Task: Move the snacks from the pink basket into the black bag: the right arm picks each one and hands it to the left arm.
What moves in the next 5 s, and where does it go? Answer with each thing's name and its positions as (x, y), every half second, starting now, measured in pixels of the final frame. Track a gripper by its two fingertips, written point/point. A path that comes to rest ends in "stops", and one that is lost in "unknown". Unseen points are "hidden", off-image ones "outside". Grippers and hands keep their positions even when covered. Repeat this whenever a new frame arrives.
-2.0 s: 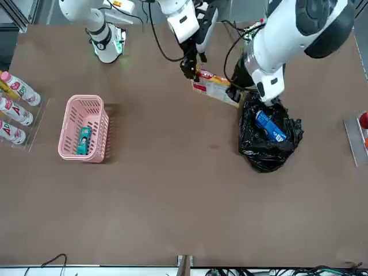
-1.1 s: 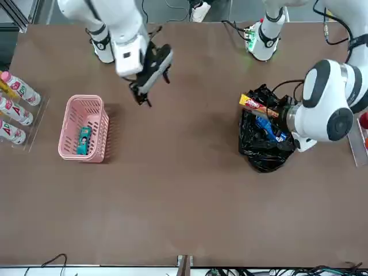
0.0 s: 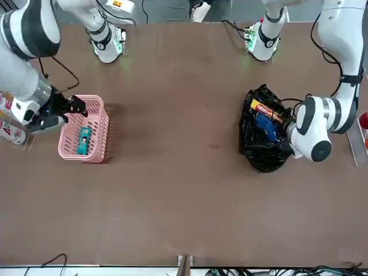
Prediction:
yellow snack box: (267, 113) (265, 122) stops
left gripper: (84, 116)/(87, 114) (80, 126)/(83, 122) (80, 131)/(86, 129) (82, 134)/(90, 134) (81, 135)/(90, 135) (81, 136)/(90, 135) (80, 136)/(90, 136) (80, 137)/(90, 137) (81, 138)/(91, 137) (82, 138)/(92, 137) (84, 139)/(92, 138)
right gripper: (275, 120)/(278, 116) (281, 131)/(285, 117) (287, 140)/(288, 121) (299, 146)/(296, 127) (299, 128)/(299, 117) (298, 116)/(298, 106) (297, 110)/(298, 99) (297, 108)/(297, 95) (299, 108)/(299, 96) (303, 109)/(303, 97) (305, 110)/(305, 98)

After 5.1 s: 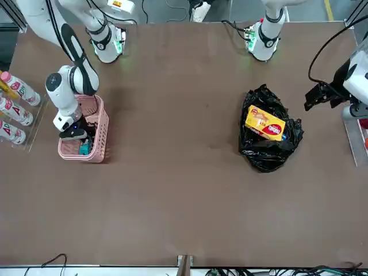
teal snack pack: (86, 141) (86, 141) (88, 141) (89, 141) (90, 141) (90, 141) (90, 140) (85, 136) (79, 133) (74, 129) (79, 124)
left gripper: (85, 139)/(92, 139) (85, 139)/(92, 139) (86, 139)/(92, 139) (87, 140)/(93, 139) (87, 140)/(93, 139) (87, 140)/(93, 139) (88, 138)/(94, 137) (84, 134)/(90, 133) (79, 130)/(85, 128) (75, 126)/(80, 124) (82, 120)/(86, 117)
right gripper: (305, 110)/(306, 98) (306, 110)/(306, 98) (307, 110)/(308, 98) (309, 110)/(309, 98) (310, 110)/(310, 98) (310, 110)/(310, 98) (310, 110)/(311, 98) (312, 111)/(312, 99) stops

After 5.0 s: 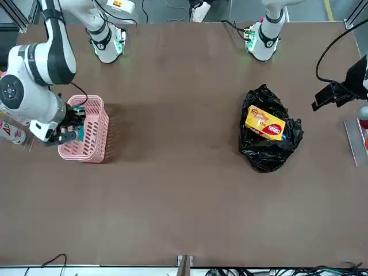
teal snack pack: (79, 124) (87, 121) (99, 119) (116, 114) (131, 116) (141, 114) (154, 113) (168, 112) (176, 108) (179, 105) (181, 103)
left gripper: (82, 120)/(86, 117) (91, 118)/(95, 116) (101, 118)/(105, 116) (117, 116)/(121, 113) (132, 120)/(135, 117) (141, 121)/(144, 118) (154, 120)/(157, 117) (167, 120)/(170, 116) (174, 115)/(176, 111) (177, 113)/(179, 109) (179, 111)/(181, 107)
right gripper: (313, 110)/(315, 99) (306, 112)/(307, 103) (293, 122)/(292, 116) (279, 145)/(277, 138) (254, 153)/(252, 147) (217, 133)/(214, 127) (199, 113)/(196, 106) (182, 93)/(178, 84) (181, 97)/(178, 88) (182, 101)/(179, 93) (184, 102)/(181, 96)

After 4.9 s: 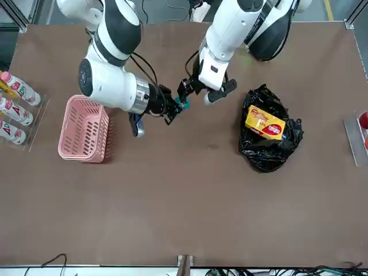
teal snack pack: (181, 103) (182, 102) (182, 103) (187, 105) (207, 110) (248, 110) (268, 102) (280, 101) (280, 113) (280, 116) (281, 117)
left gripper: (179, 111)/(181, 107) (179, 110)/(181, 106) (181, 110)/(179, 105) (182, 113)/(175, 101) (181, 121)/(170, 101) (159, 126)/(159, 120) (129, 137)/(130, 129) (94, 138)/(93, 130) (70, 126)/(69, 117) (62, 117)/(61, 108) (57, 109)/(56, 100)
right gripper: (183, 103)/(180, 96) (186, 101)/(183, 97) (188, 101)/(185, 98) (193, 103)/(190, 99) (214, 106)/(211, 103) (259, 108)/(257, 103) (277, 103)/(275, 99) (289, 104)/(288, 100) (289, 112)/(288, 108) (300, 112)/(298, 107) (313, 110)/(312, 105)

